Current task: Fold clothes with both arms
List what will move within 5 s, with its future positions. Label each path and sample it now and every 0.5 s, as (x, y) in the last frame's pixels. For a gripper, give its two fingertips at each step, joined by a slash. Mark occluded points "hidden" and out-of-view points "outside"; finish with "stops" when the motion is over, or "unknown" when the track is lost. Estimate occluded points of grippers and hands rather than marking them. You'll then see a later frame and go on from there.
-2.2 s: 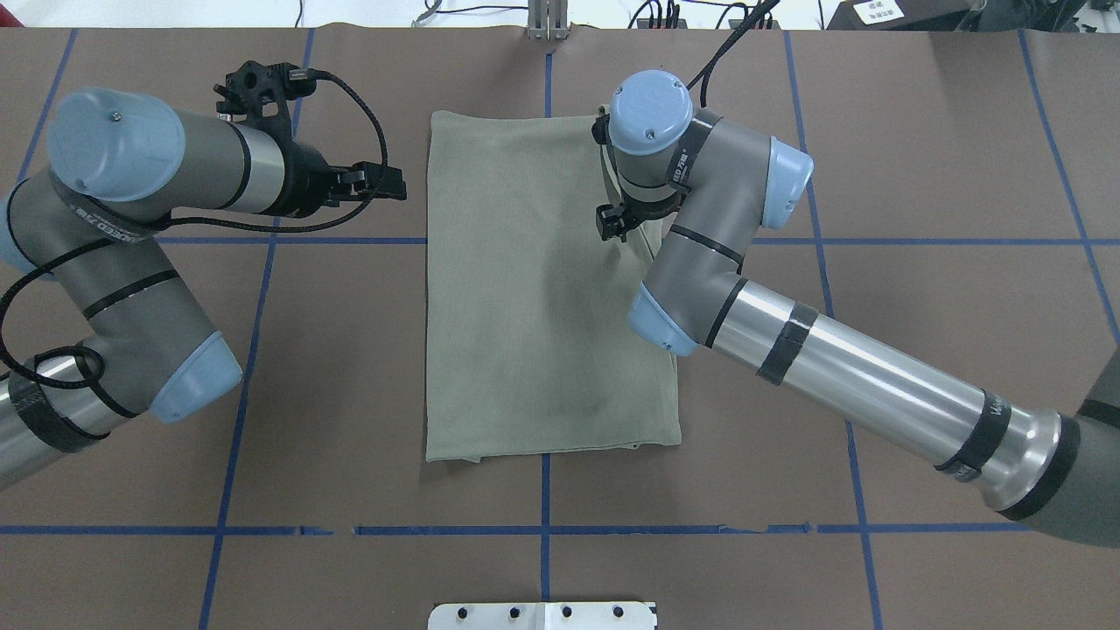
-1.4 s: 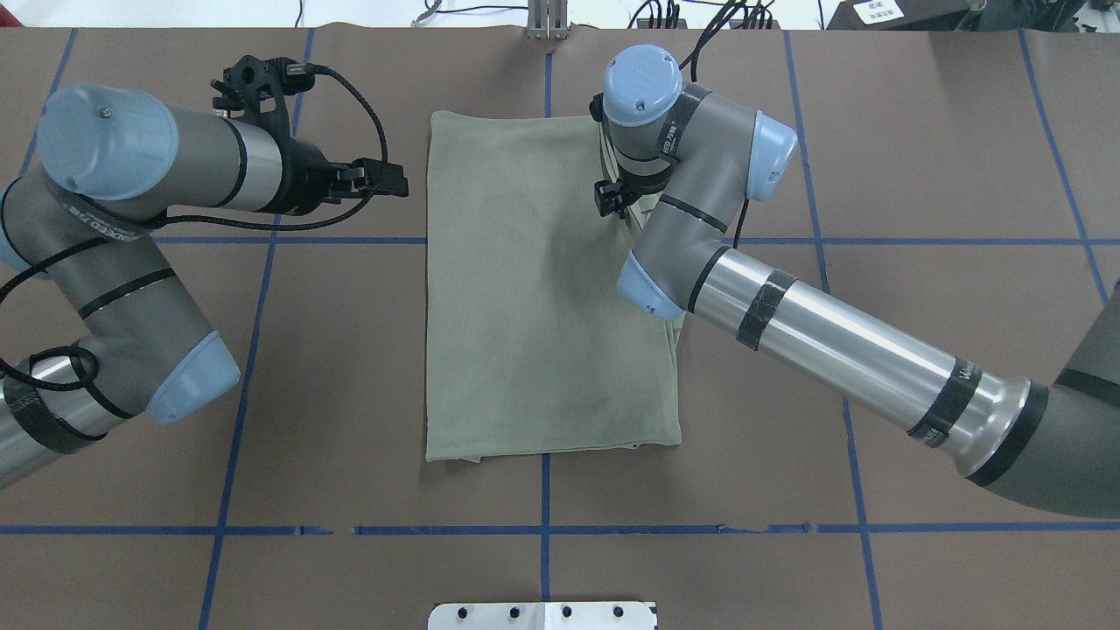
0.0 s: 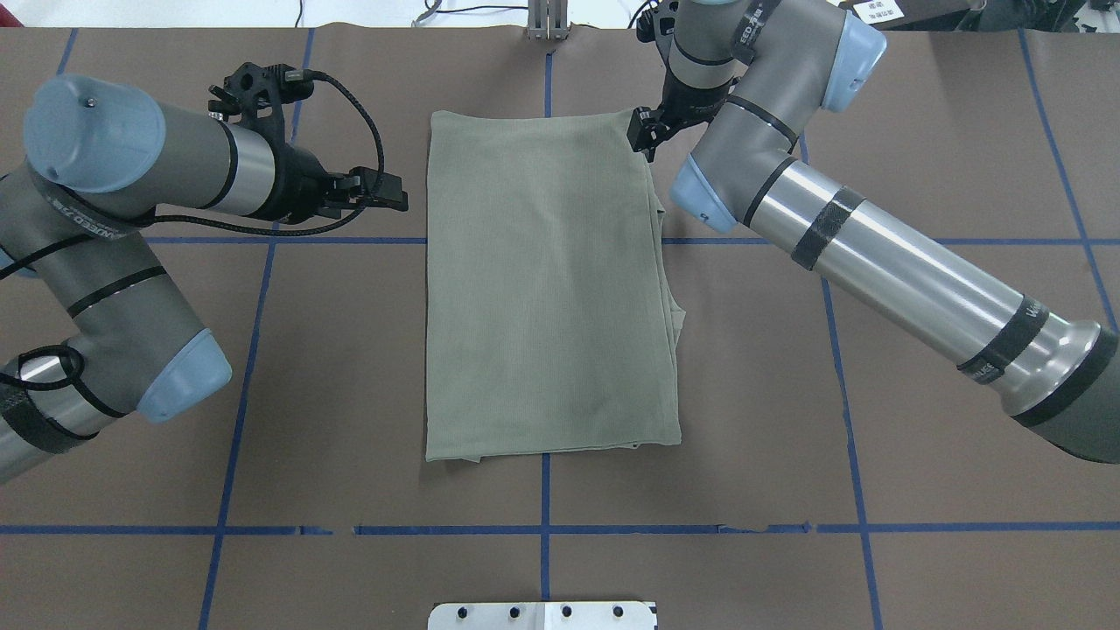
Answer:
robot's left gripper: (343, 210)/(404, 203) (331, 231)/(392, 221) (351, 307)/(411, 286) (415, 413)/(474, 380) (431, 451)/(488, 416) (411, 456)/(466, 423) (418, 457)/(466, 429) (427, 459)/(469, 435) (439, 454)/(467, 438) (449, 445)/(456, 441) (455, 442)/(458, 441)
robot's right gripper: (650, 157)/(708, 139) (667, 180)/(728, 164) (687, 245)/(755, 235) (701, 264)/(772, 262) (704, 269)/(775, 267) (703, 270)/(774, 268) (703, 269)/(774, 268) (703, 269)/(774, 268) (703, 269)/(774, 268) (702, 270)/(774, 270) (666, 319)/(738, 331)

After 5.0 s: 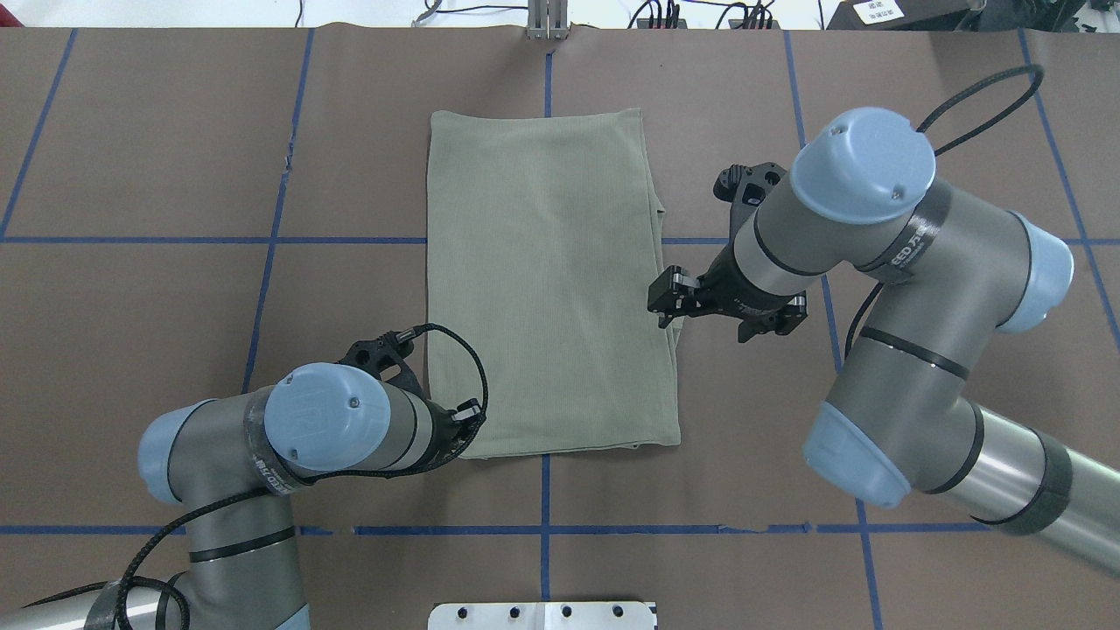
olive green shirt: (546, 289) (546, 289) (546, 289) (546, 289) (546, 289) (546, 289) (546, 290) (547, 292) (547, 299) (543, 324) (535, 365)
robot's left gripper: (456, 443)/(458, 441) (460, 443)/(463, 441) (462, 443)/(465, 441) (463, 443)/(466, 441) (463, 443)/(466, 441) (463, 443)/(466, 441) (462, 443)/(465, 441) (462, 443)/(464, 442) (463, 443)/(465, 442) (460, 478)/(463, 477) (443, 515)/(446, 513)
robot's right gripper: (663, 324)/(735, 337) (620, 403)/(688, 431) (607, 423)/(667, 465) (605, 416)/(661, 458) (599, 414)/(652, 454) (603, 413)/(656, 454) (610, 417)/(658, 454) (620, 428)/(640, 444) (623, 433)/(626, 436) (616, 449)/(619, 451) (611, 492)/(615, 495)

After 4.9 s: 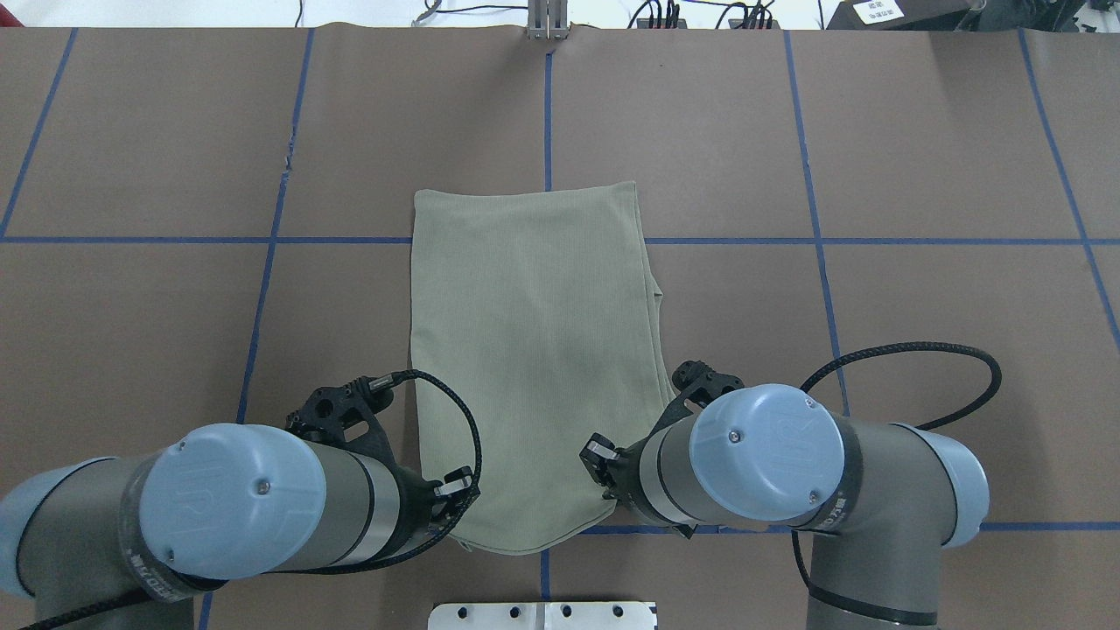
olive green shirt: (535, 366) (536, 349) (537, 316) (535, 294) (534, 288) stops
robot's left gripper: (447, 514)/(450, 513) (439, 454)/(442, 452) (444, 338)/(447, 336) (439, 268)/(441, 267) (445, 247)/(448, 245) (423, 191)/(442, 177) (355, 140)/(408, 109) (253, 108)/(314, 91) (50, 77)/(122, 89) outside outside
robot's right gripper: (611, 490)/(615, 493) (623, 436)/(626, 438) (605, 332)/(607, 335) (588, 260)/(590, 263) (581, 232)/(583, 235) (588, 189)/(605, 208) (598, 140)/(639, 183) (698, 97)/(755, 126) (922, 81)/(993, 86) outside outside

